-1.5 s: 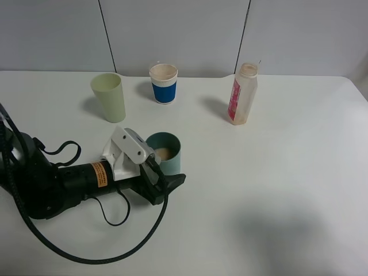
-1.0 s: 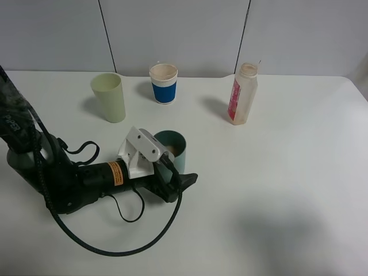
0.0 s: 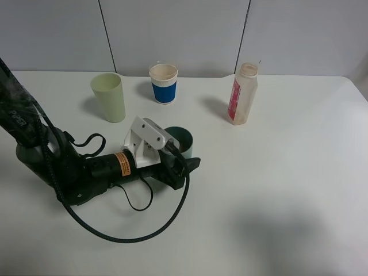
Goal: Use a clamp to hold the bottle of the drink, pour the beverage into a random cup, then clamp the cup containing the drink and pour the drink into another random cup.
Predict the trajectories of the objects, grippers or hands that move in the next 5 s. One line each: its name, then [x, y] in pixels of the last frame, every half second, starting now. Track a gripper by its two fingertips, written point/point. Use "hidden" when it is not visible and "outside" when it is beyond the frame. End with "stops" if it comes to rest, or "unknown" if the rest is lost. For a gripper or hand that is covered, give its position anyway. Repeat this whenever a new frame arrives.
teal plastic cup: [178, 152] [171, 146] [164, 139] [157, 133] [111, 130] [69, 107] [31, 93] [18, 65] [22, 59] [22, 58] [30, 62]
black robot gripper: [200, 160]/[181, 144] [193, 157]/[172, 140] [187, 153]/[163, 136] [180, 149]/[154, 131] [138, 145]/[108, 128] [97, 118]/[67, 105] [60, 104]/[29, 92] [48, 77]/[16, 65] [50, 72]/[20, 60] [49, 73]/[23, 59] [55, 76]/[33, 61]

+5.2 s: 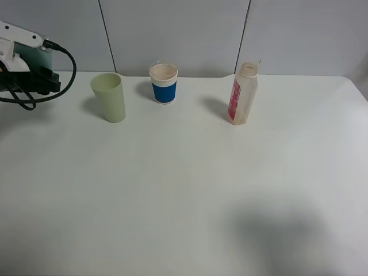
teal plastic cup: [34, 63] [43, 64] [52, 64] [62, 64] [69, 63] [72, 63] [74, 63] [75, 63] [76, 62] stops
black robot gripper: [59, 76]/[37, 62] [67, 77]/[47, 62] [74, 78]/[56, 62] [82, 77]/[66, 60] [88, 78]/[74, 59] [89, 79]/[77, 58] [90, 81]/[79, 57] [90, 82]/[81, 57] [90, 82]/[82, 55] [90, 81]/[82, 53] [90, 81]/[83, 51]

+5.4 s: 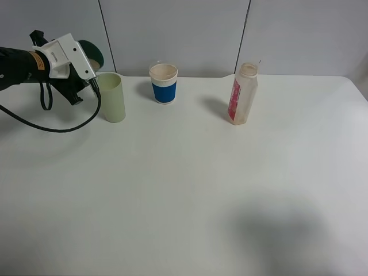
teal plastic cup: [79, 61] [79, 63] [80, 64] [79, 63] [78, 60] [78, 61] [79, 62] [79, 59] [78, 54] [79, 53] [81, 53]
black robot gripper: [89, 83]/[84, 50] [87, 84]/[84, 49] [86, 84]/[84, 49] [85, 83]/[83, 47] [83, 79]/[81, 44] [82, 80]/[81, 44] [81, 80]/[81, 44] [80, 78]/[80, 42] [79, 73]/[79, 38] [79, 71]/[79, 36] [79, 72]/[81, 39]

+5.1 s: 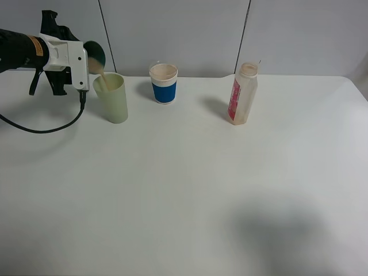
teal plastic cup: [82, 53] [81, 50] [82, 48] [84, 47] [86, 43] [88, 39] [89, 35] [91, 31] stops
black robot gripper: [79, 72]/[82, 39] [77, 68]/[80, 36] [77, 67]/[81, 34] [78, 65]/[83, 31] [80, 61]/[85, 26] [81, 57]/[87, 21] [82, 53]/[89, 15] [84, 48]/[90, 9] [84, 47]/[90, 6] stops

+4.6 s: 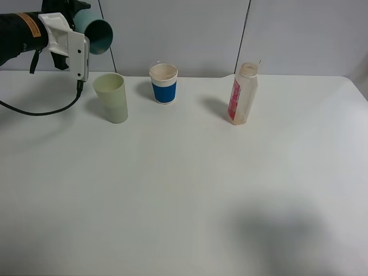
teal plastic cup: [91, 30] [91, 29] [79, 15] [71, 18] [61, 23] [44, 35] [26, 47] [24, 61] [29, 77] [34, 93] [41, 106]
black robot gripper: [84, 47]/[90, 6] [84, 45]/[90, 5] [87, 37]/[82, 2] [89, 37]/[75, 12] [87, 39]/[65, 22] [72, 48]/[46, 34] [57, 57]/[27, 47] [54, 70]/[24, 60] [56, 85]/[29, 75] [59, 100]/[33, 90] [64, 111]/[40, 101]

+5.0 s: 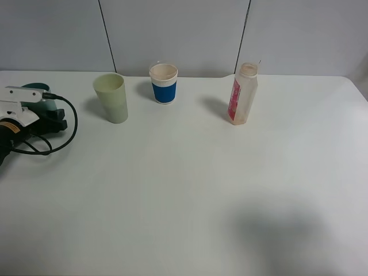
teal plastic cup: [42, 106] [46, 100] stops
black robot gripper: [64, 112]/[41, 102] [69, 104]/[46, 95] [68, 101]/[45, 92] [69, 98]/[42, 89] [69, 93]/[34, 82] [64, 81]/[28, 73] [59, 64]/[20, 66] [48, 42]/[14, 42] [38, 20]/[7, 18] [27, 8]/[2, 2] [17, 17]/[0, 5]

